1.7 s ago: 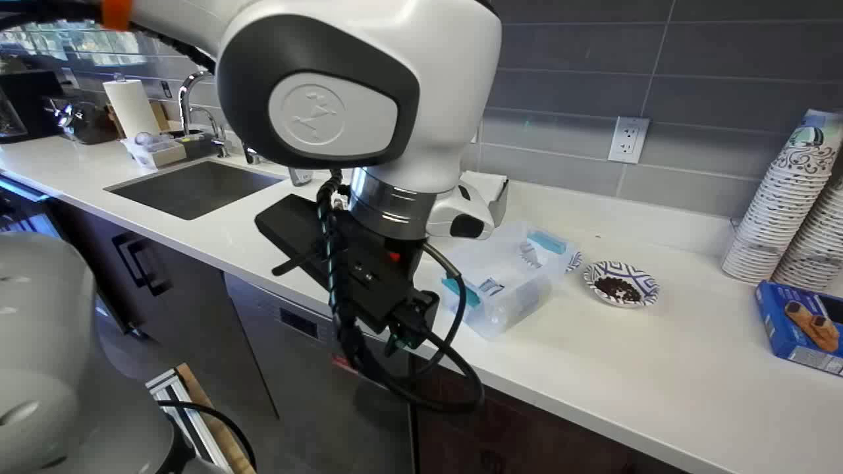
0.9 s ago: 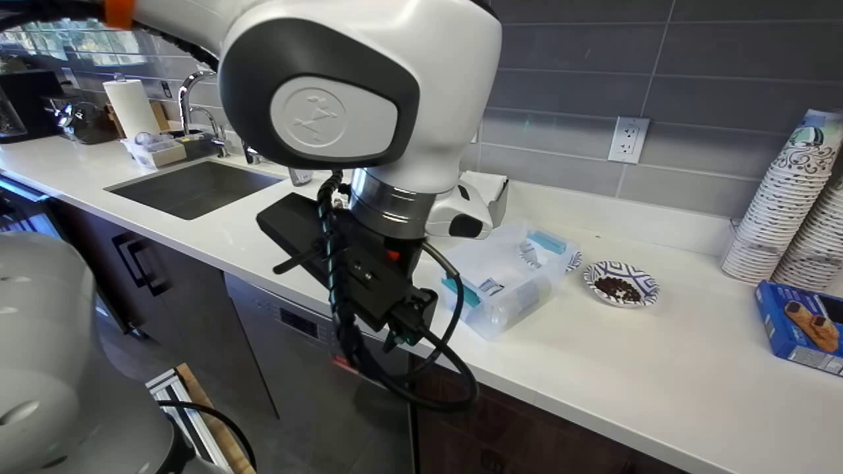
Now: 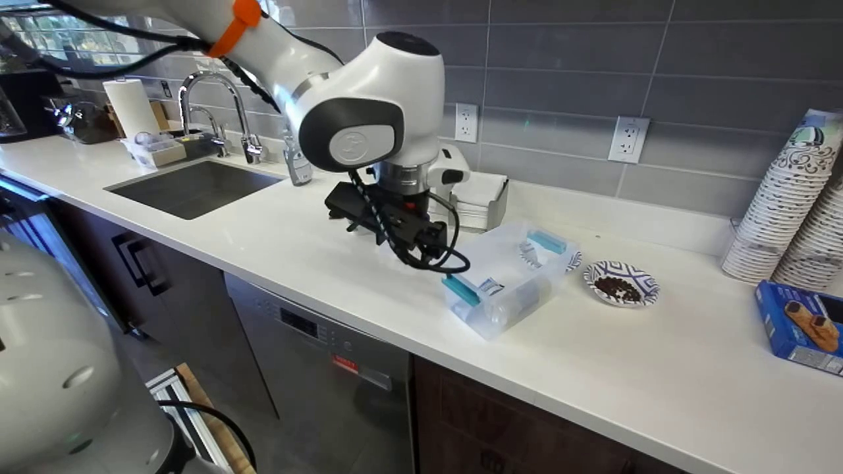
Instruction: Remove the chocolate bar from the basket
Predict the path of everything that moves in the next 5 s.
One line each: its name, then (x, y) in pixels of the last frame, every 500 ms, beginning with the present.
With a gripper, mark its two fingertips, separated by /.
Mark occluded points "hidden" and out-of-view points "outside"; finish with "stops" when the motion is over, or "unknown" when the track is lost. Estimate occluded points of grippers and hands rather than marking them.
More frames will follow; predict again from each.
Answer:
gripper: (423, 265)/(382, 245) (467, 243)/(428, 225) (478, 259)/(439, 240) (479, 253)/(440, 234) (494, 245)/(465, 228) (503, 267)/(481, 253) (492, 288)/(476, 275) (486, 290)/(474, 280) (484, 295)/(474, 288) (493, 295)/(481, 289) (495, 295)/(482, 289)

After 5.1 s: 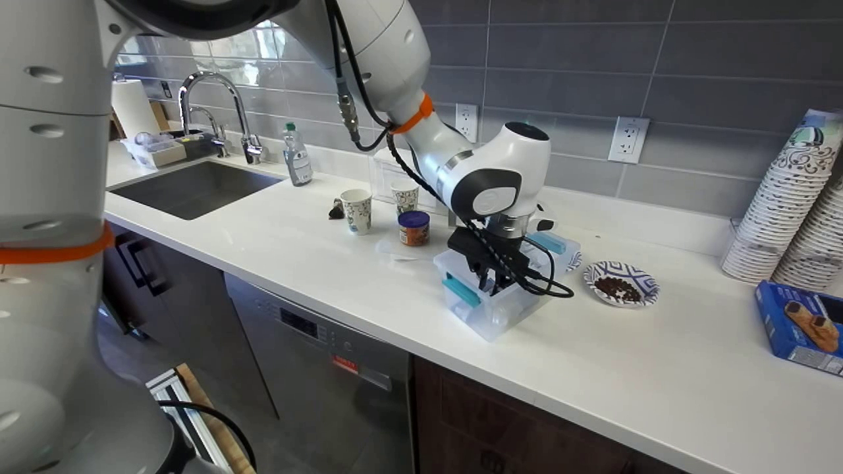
blue wrapped chocolate bar: (491, 288) (491, 288) (491, 288) hidden hidden hidden hidden hidden hidden (487, 284) (482, 255)
gripper: (495, 296)/(482, 289) (495, 296)/(482, 289) (495, 297)/(484, 292) (494, 298)/(484, 293) (491, 299)/(486, 296) (492, 299)/(483, 294) (491, 298)/(483, 293) (488, 298)/(481, 292) (481, 298)/(480, 298) (483, 287)/(483, 287) (488, 247)/(488, 247)

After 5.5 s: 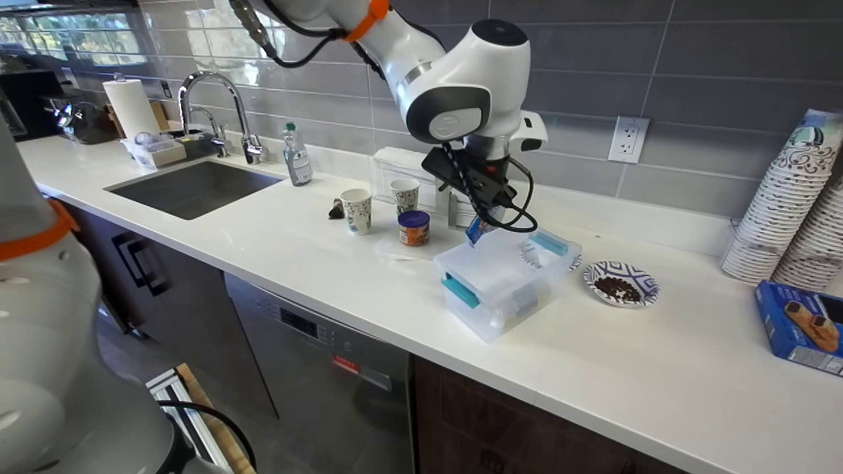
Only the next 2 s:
blue wrapped chocolate bar: (477, 228) (429, 230) (381, 271) (351, 285) (352, 283)
gripper: (482, 212)/(482, 212) (442, 214)/(441, 214) (390, 264)/(389, 264) (360, 277)/(360, 277) (361, 266)/(361, 265)

